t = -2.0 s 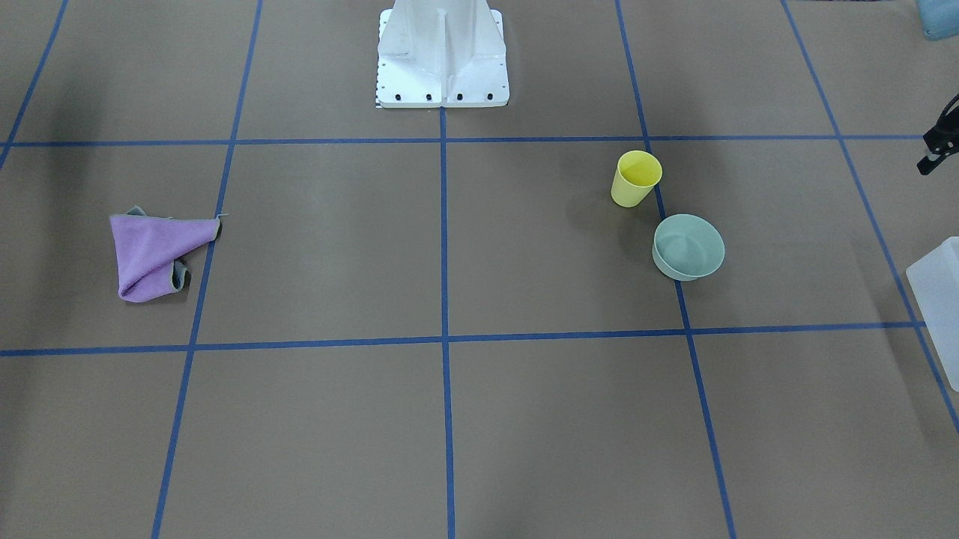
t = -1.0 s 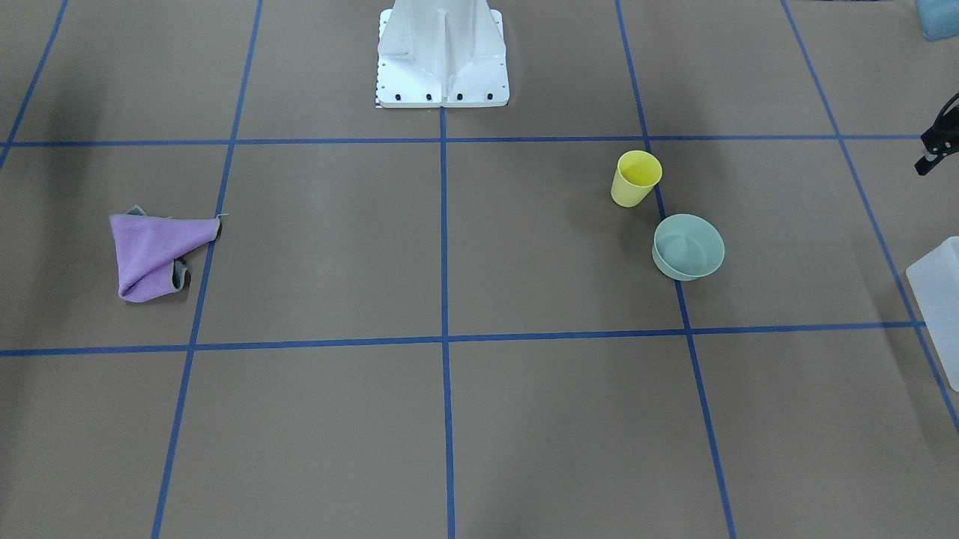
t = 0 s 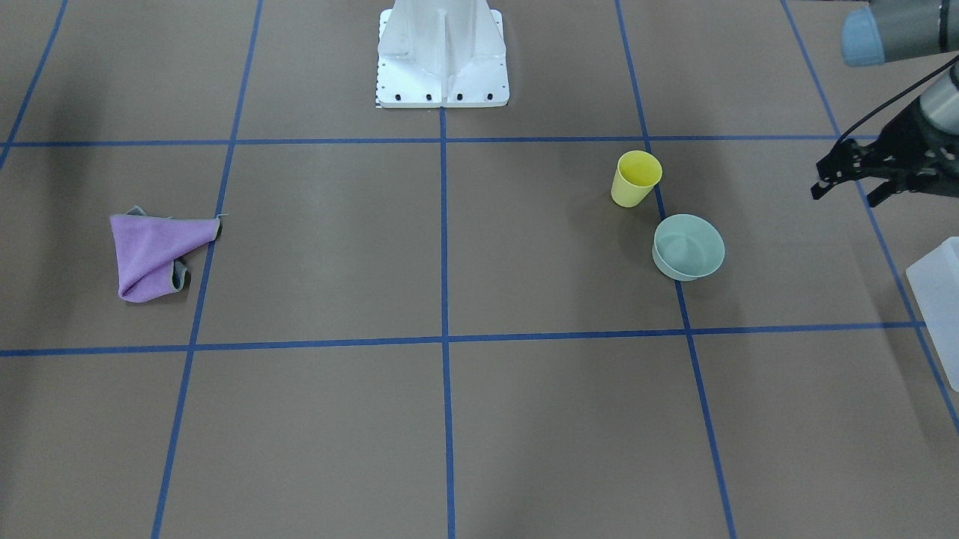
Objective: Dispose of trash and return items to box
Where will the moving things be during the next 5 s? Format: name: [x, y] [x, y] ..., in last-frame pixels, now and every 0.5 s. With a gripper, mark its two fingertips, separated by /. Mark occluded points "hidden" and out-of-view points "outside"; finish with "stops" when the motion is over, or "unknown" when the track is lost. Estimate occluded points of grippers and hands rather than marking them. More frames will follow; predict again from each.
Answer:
pale green bowl: [688, 247] [688, 247] [686, 247] [683, 247] [667, 246] hidden hidden hidden hidden hidden hidden
right gripper: [815, 195]/[872, 202] [752, 219]/[806, 226] [710, 237]/[752, 242] [704, 243]/[719, 244] [694, 242]/[701, 243] outside outside outside outside outside outside

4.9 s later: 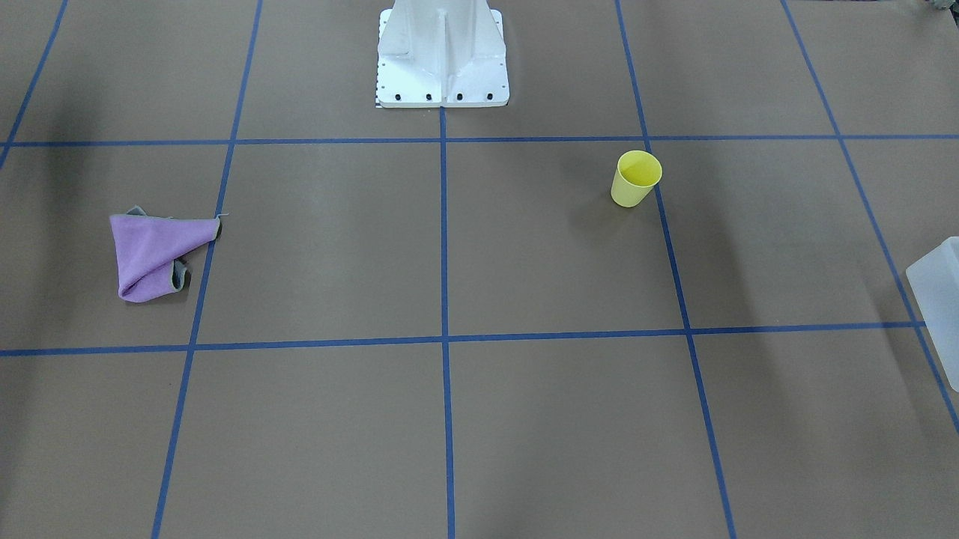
purple cloth: [156, 253] [156, 253] [156, 253] [156, 253] [156, 253] [154, 252] [148, 254] [132, 260] hidden hidden hidden
left gripper: outside [54, 226]/[0, 232] [79, 236]/[25, 243] [119, 252]/[64, 260] [158, 268]/[103, 277] [150, 270]/[122, 276] [134, 270]/[128, 273] [111, 268]/[105, 271] outside outside outside

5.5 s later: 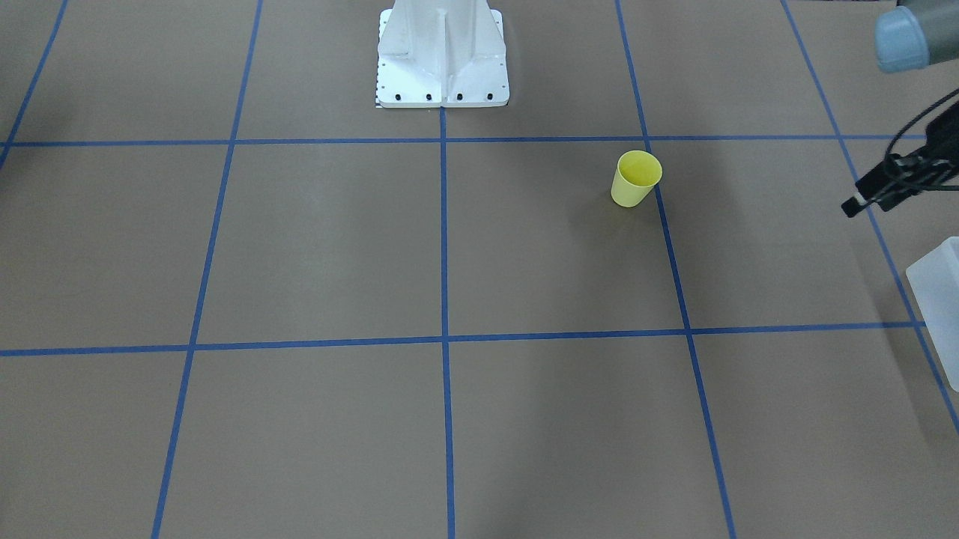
yellow cup: [635, 178] [635, 178] [635, 178] [635, 178] [650, 178] [670, 178] [691, 178] [879, 224] hidden hidden hidden
left gripper: outside outside outside outside outside outside outside [39, 244]/[0, 250] [64, 247]/[20, 253] [104, 252]/[51, 258] [117, 254]/[62, 260]
right gripper: [847, 211]/[884, 207] [758, 191]/[795, 186] [668, 171]/[706, 166] [645, 178]/[681, 173] [660, 180]/[688, 176] [683, 178]/[701, 175] [707, 177]/[715, 174] outside outside outside outside

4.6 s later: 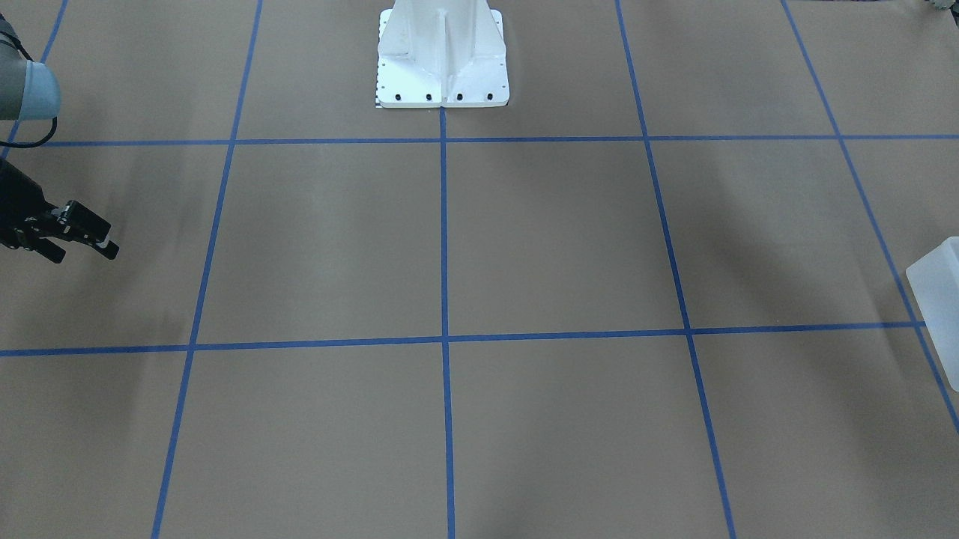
left gripper: [115, 253]/[60, 259] [118, 254]/[62, 260] [120, 255]/[65, 260] [121, 255]/[65, 260] [121, 254]/[66, 260] [121, 254]/[67, 260] [119, 251]/[65, 257] [111, 244]/[56, 250] [103, 236]/[47, 242] [97, 231]/[40, 237] outside

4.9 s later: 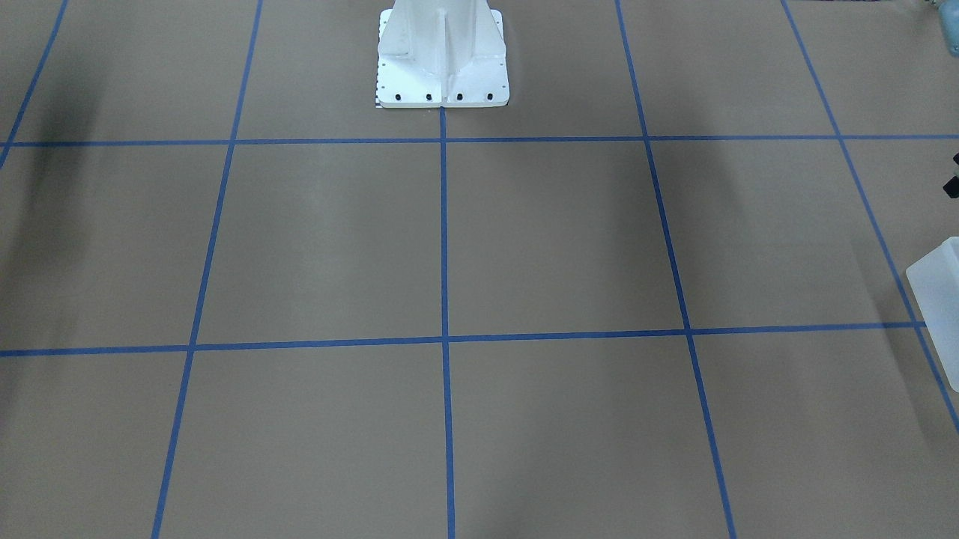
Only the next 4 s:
right gripper: [947, 192]/[958, 189] [934, 188]/[952, 181] [922, 185]/[946, 173] [916, 182]/[944, 167] [925, 181]/[953, 166] outside outside outside outside

